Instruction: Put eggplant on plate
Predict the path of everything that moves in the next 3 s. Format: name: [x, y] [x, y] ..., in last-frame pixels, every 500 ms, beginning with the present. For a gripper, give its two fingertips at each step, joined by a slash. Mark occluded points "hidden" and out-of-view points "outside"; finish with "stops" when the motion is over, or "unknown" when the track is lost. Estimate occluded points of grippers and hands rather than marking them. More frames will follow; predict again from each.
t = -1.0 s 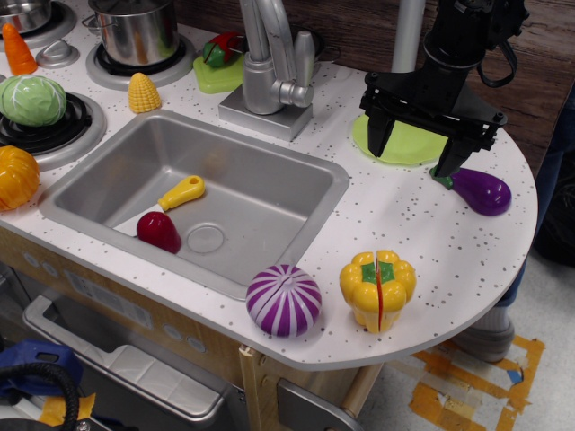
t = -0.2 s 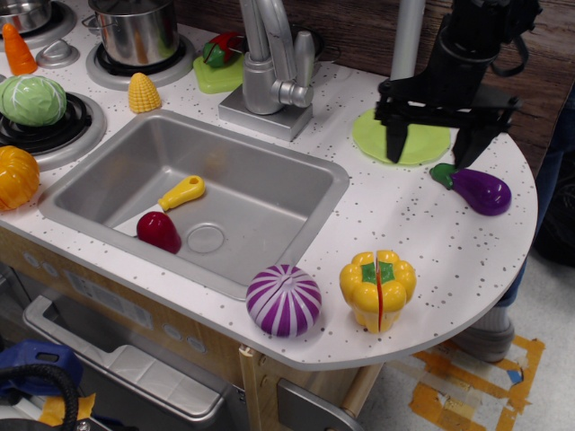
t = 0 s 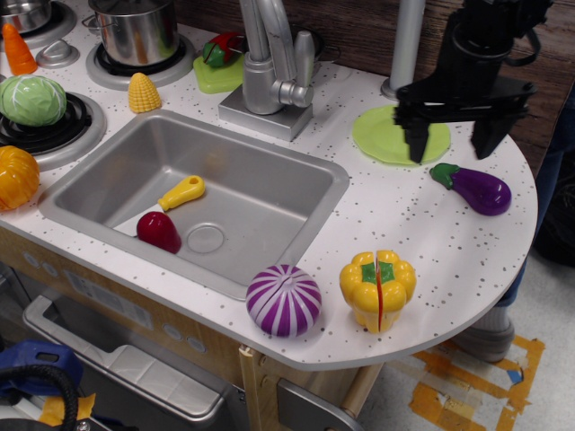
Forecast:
black robot gripper: [417, 163]/[482, 158] [453, 170]/[511, 154] [475, 190]/[526, 168] [477, 202]/[528, 181] [463, 212]/[512, 190] [463, 209]/[508, 190] [456, 209]/[499, 194]

